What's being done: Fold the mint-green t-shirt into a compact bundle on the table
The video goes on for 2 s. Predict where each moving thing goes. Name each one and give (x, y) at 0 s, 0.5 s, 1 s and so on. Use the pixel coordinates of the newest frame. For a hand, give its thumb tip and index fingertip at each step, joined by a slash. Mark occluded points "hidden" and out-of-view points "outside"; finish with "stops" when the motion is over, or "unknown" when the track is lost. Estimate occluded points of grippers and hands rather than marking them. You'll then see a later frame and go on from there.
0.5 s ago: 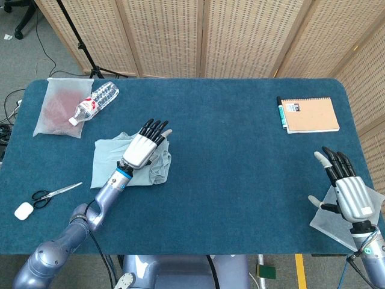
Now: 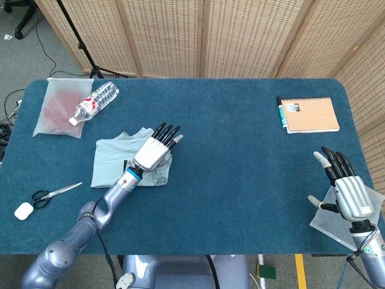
left robot hand: (164, 160)/(182, 136) (165, 160)/(183, 136) (157, 156)/(173, 130) (141, 153)/(154, 124) (97, 160)/(98, 124)

